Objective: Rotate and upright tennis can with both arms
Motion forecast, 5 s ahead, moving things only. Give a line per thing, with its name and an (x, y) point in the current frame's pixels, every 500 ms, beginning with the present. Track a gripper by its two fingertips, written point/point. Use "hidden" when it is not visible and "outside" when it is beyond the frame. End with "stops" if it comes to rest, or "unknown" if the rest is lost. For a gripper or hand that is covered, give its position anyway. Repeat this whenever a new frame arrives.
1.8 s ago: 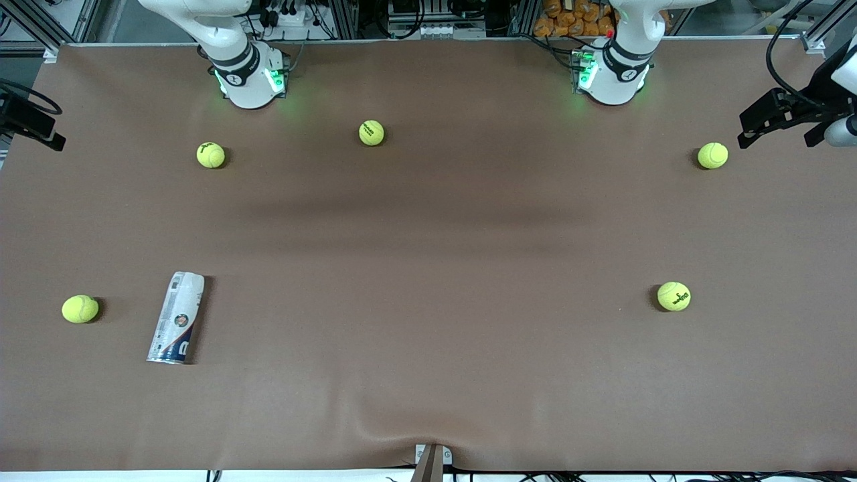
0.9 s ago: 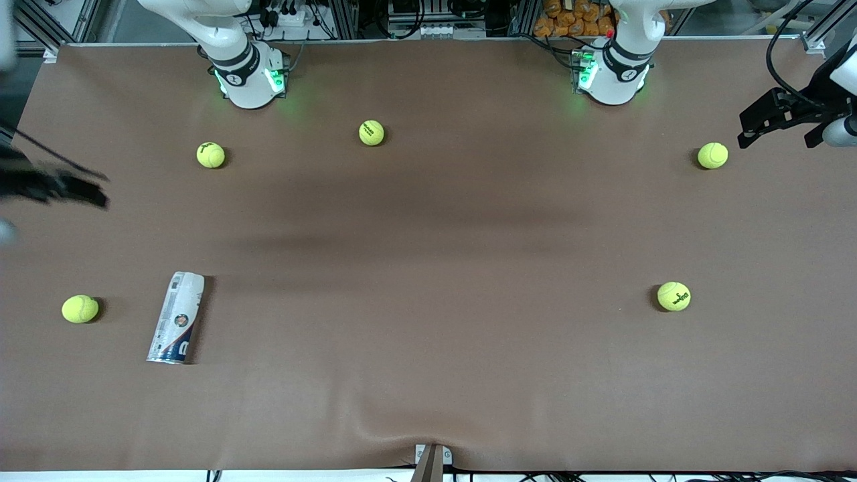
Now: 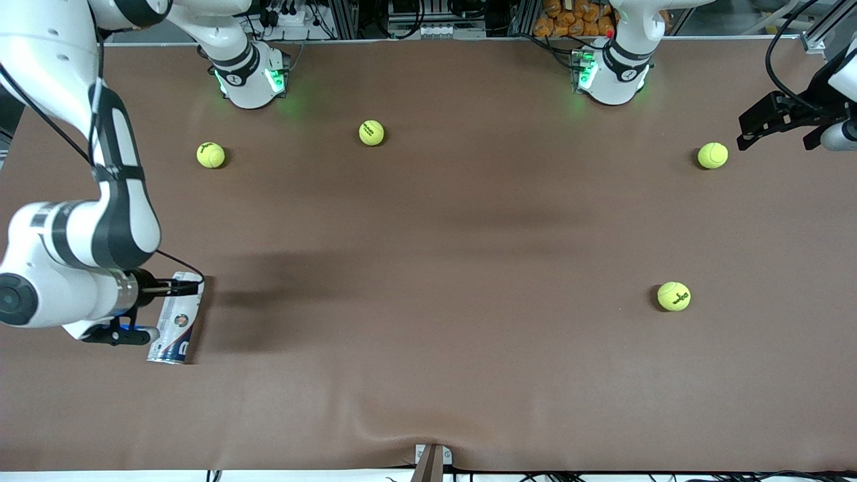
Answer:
white and blue tennis ball can: (177, 317) (177, 317) (177, 317) (177, 317) (177, 317) (177, 317) (178, 318) (187, 323) (247, 323) (353, 305) (408, 285)
robot's right gripper: (155, 284)/(195, 286) (164, 301)/(202, 300) (155, 312)/(192, 310) (152, 324)/(188, 319) (161, 328)/(197, 323) (165, 317)/(200, 313) (170, 316)/(199, 312) (175, 321)/(201, 317) (234, 328)/(260, 315) (351, 298)/(372, 275) (390, 310)/(397, 283)

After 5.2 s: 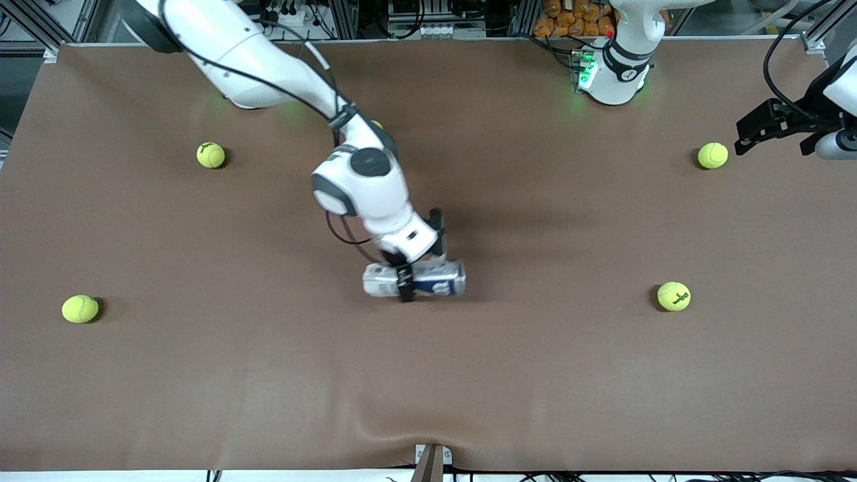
robot's left gripper: (739, 151)/(799, 150) (739, 151)/(799, 150) (721, 157)/(777, 159) (664, 187)/(707, 192) (588, 239)/(617, 241) (521, 270)/(541, 264) (502, 286)/(511, 278) (491, 292)/(494, 286) (479, 286)/(484, 287) (472, 282)/(476, 286) (464, 280)/(467, 282)
robot's right gripper: (412, 298)/(411, 274) (425, 289)/(420, 267) (423, 293)/(417, 264) (422, 294)/(416, 265) (411, 299)/(418, 268) (344, 310)/(377, 283) (243, 295)/(288, 276) (153, 255)/(201, 243) (107, 211)/(156, 200) (69, 193)/(120, 187) (74, 185)/(123, 179)

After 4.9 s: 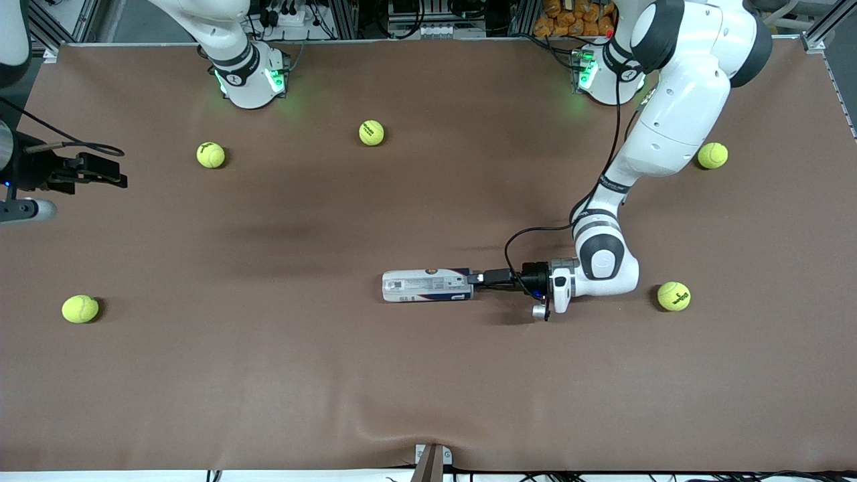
white and blue tennis ball can: (427, 284) (427, 284) (424, 289) (413, 273) (394, 235) (402, 221) (412, 210) (425, 212) (431, 218) stops
robot's left gripper: (467, 280)/(471, 283) (457, 281)/(457, 282) (457, 292)/(458, 292) (446, 277)/(446, 277) (418, 233)/(419, 233) (420, 215)/(421, 216) (414, 201)/(416, 201) (411, 199)/(413, 199) (415, 209)/(418, 209) (401, 215)/(425, 212) (431, 209)/(477, 200)
robot's right gripper: (77, 189)/(125, 183) (49, 162)/(102, 158) (34, 144)/(88, 142) (10, 137)/(66, 137) outside/(52, 138) outside/(39, 157) outside/(43, 154) outside/(55, 153) outside/(54, 152) stops

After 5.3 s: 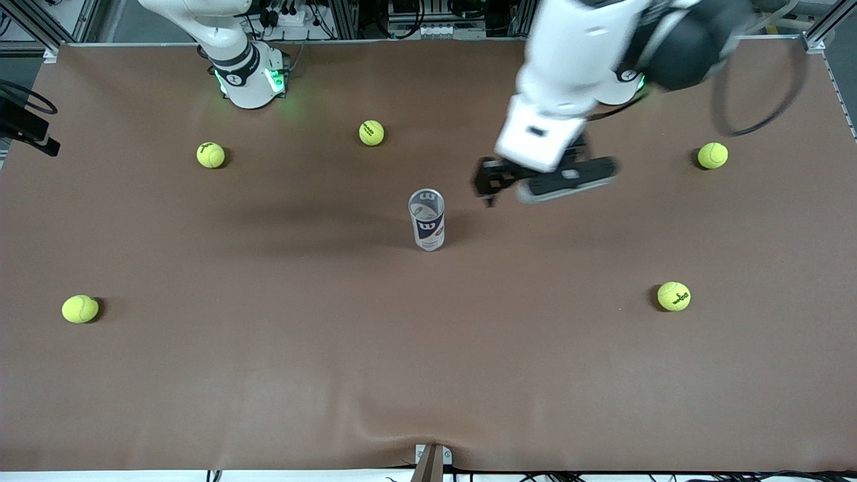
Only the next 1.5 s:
robot's left gripper: (491, 202)/(540, 189) (642, 180)/(699, 170) (688, 153)/(744, 144) (709, 145)/(765, 138)

